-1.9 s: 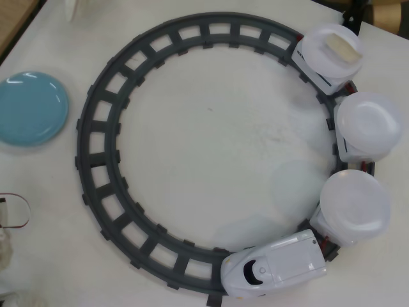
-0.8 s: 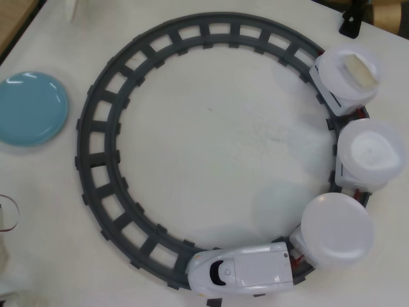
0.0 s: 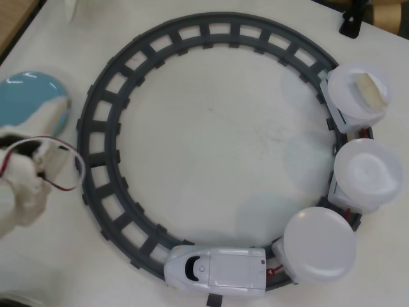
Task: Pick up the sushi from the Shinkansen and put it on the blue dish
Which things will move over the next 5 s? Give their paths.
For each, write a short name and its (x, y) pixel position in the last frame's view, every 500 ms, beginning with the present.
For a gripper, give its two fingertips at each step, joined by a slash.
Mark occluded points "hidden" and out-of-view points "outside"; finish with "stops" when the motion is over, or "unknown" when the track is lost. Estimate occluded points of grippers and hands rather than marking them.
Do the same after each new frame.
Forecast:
pale yellow sushi piece: (371, 91) (375, 104) (378, 116) (379, 131) (379, 144) (378, 157) (375, 171) (371, 185) (367, 199) (360, 211) (353, 222)
white Shinkansen toy locomotive: (216, 271) (202, 268) (189, 264) (175, 259) (162, 252) (150, 244) (140, 235) (130, 225) (120, 215) (113, 205) (107, 194)
train car with white plate: (318, 245) (305, 253) (293, 258) (279, 264) (265, 267) (251, 269) (237, 268) (222, 268) (208, 267) (192, 264) (176, 259)
train car with white plate: (366, 175) (363, 187) (358, 198) (351, 211) (343, 222) (334, 231) (323, 239) (311, 247) (300, 255) (287, 261) (273, 265)
train car with white plate: (357, 96) (362, 107) (366, 118) (368, 131) (370, 143) (369, 155) (366, 168) (363, 181) (360, 193) (354, 205) (348, 216)
white robot gripper: (66, 100)/(69, 146) (67, 148)/(89, 141) (69, 155)/(96, 146) (108, 167)/(127, 181) (151, 198)/(163, 226) (192, 234)/(198, 268) (209, 237)/(214, 272) (227, 240)/(230, 276) (242, 245)/(243, 280) (245, 254)/(245, 287) (244, 256)/(245, 289)

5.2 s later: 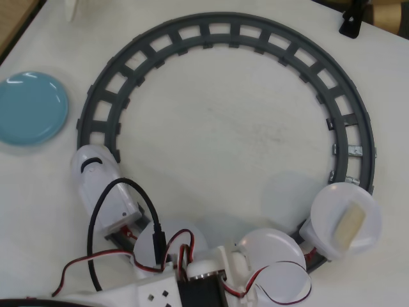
pale yellow sushi piece: (350, 226) (340, 237) (329, 247) (317, 255) (303, 262) (288, 268) (272, 274) (258, 272) (249, 271) (240, 270) (177, 223)
white Shinkansen toy locomotive: (105, 189) (100, 176) (97, 163) (95, 150) (93, 137) (93, 125) (95, 113) (98, 102) (103, 93) (107, 85) (113, 75)
train car with white plate: (170, 256) (157, 249) (144, 241) (134, 233) (124, 222) (115, 211) (106, 198) (100, 186) (96, 175) (93, 164) (91, 151)
train car with white plate: (268, 267) (253, 269) (238, 270) (223, 270) (208, 268) (192, 264) (176, 258) (164, 252) (152, 245) (141, 238) (131, 229)
train car with white plate: (344, 220) (336, 230) (326, 239) (315, 247) (302, 254) (289, 260) (274, 265) (259, 269) (246, 269) (232, 270) (218, 269)
white robot gripper: (243, 255)/(244, 288) (243, 255)/(244, 288) (243, 255)/(244, 289) (246, 262)/(248, 295) (250, 265)/(256, 297) (252, 261)/(262, 293) (252, 258)/(262, 287) (251, 264)/(254, 283) (244, 263)/(247, 281) (237, 261)/(240, 279) (174, 215)/(178, 233)

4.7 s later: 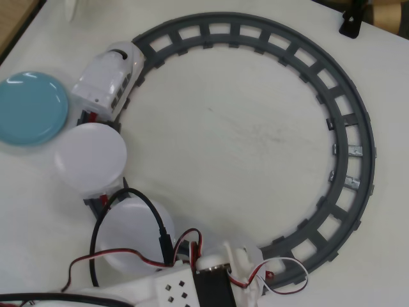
pale yellow sushi piece: (236, 269) (137, 193) (68, 143) (43, 133) (19, 124) (8, 120) stops
white Shinkansen toy locomotive: (109, 81) (116, 72) (124, 63) (132, 55) (141, 47) (151, 41) (162, 35) (173, 30) (185, 25) (197, 22) (210, 20)
train car with white plate: (91, 159) (91, 146) (91, 133) (92, 120) (93, 108) (96, 96) (102, 84) (109, 74) (116, 65) (124, 56) (133, 47)
train car with white plate: (137, 235) (127, 225) (118, 214) (110, 202) (102, 190) (96, 177) (93, 164) (90, 152) (89, 138) (90, 125) (92, 113)
train car with white plate: (227, 270) (212, 268) (197, 265) (182, 259) (168, 254) (154, 247) (142, 238) (131, 229) (121, 219) (112, 207) (104, 195)
white robot gripper: (235, 261)/(237, 279) (133, 185)/(138, 203) (62, 136)/(70, 153) (37, 127)/(45, 143) (12, 119)/(21, 133) (1, 114)/(11, 130) (0, 106)/(7, 130) outside outside outside outside

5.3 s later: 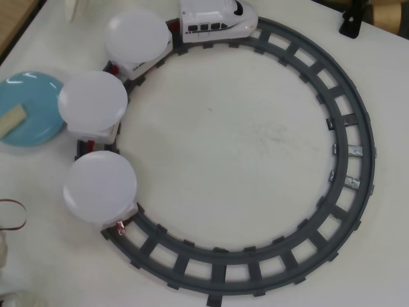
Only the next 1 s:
white Shinkansen toy locomotive: (217, 19) (230, 19) (242, 20)
train car with white plate: (138, 42) (149, 35) (160, 29)
train car with white plate: (93, 106) (97, 94) (103, 82)
train car with white plate: (100, 188) (96, 175) (92, 161)

